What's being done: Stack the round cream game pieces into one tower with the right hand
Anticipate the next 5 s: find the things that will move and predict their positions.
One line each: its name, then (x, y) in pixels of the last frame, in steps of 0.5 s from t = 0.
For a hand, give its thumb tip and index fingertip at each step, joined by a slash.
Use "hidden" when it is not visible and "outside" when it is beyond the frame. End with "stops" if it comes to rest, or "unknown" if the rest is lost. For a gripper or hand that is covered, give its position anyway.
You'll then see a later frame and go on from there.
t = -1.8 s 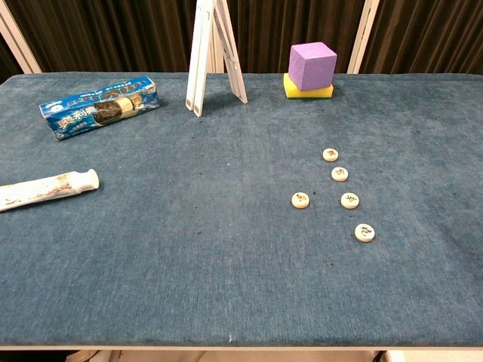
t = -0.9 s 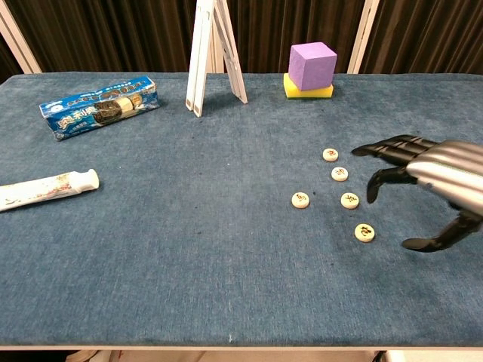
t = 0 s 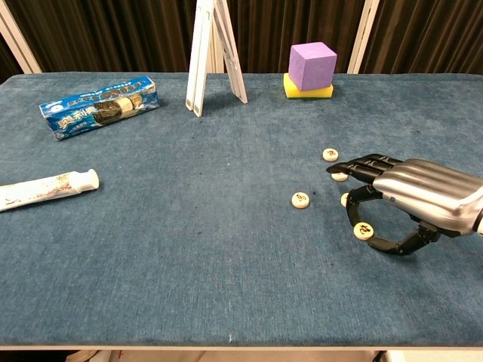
round cream game piece with black character: (363, 231) (339, 193) (309, 192) (303, 193) stops
round cream game piece with dark character: (349, 201) (349, 201) (349, 201) (349, 201) (349, 201) (349, 201) (349, 201) (349, 197) (332, 189) (308, 183) (306, 187)
right five-fingered robot hand: (370, 242)/(355, 225) (344, 203)/(332, 186) (314, 200)/(302, 186) (309, 200)/(296, 187) (310, 201)/(295, 187) (336, 200)/(318, 180) (357, 206)/(338, 184) (356, 205)/(341, 188) (336, 197)/(323, 182) (312, 191)/(299, 177) (311, 195)/(298, 181)

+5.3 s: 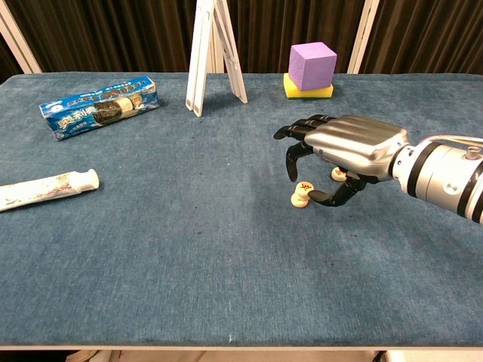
round cream game piece with red character: (340, 174) (340, 174) (340, 174) (334, 172) (319, 173) (309, 182) (306, 185) stops
right five-fingered robot hand: (310, 195)/(294, 179) (348, 179)/(331, 159) (346, 181)/(333, 165) (339, 179)/(329, 165) (325, 181)/(313, 166) (316, 189)/(303, 173) (318, 182)/(303, 165) (329, 169)/(312, 150) (340, 162)/(325, 142) (333, 159)/(325, 148) (330, 155)/(319, 143)

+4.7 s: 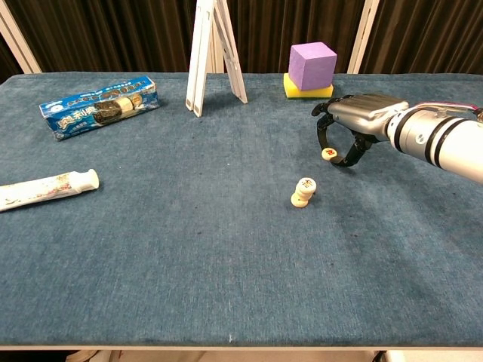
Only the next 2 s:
round cream game piece with red character: (329, 154) (322, 146) (316, 166) (310, 176) (308, 179)
right five-fingered robot hand: (333, 160)/(325, 149) (328, 152)/(315, 140) (322, 173)/(308, 159) (317, 184)/(302, 170) (316, 183)/(298, 168)

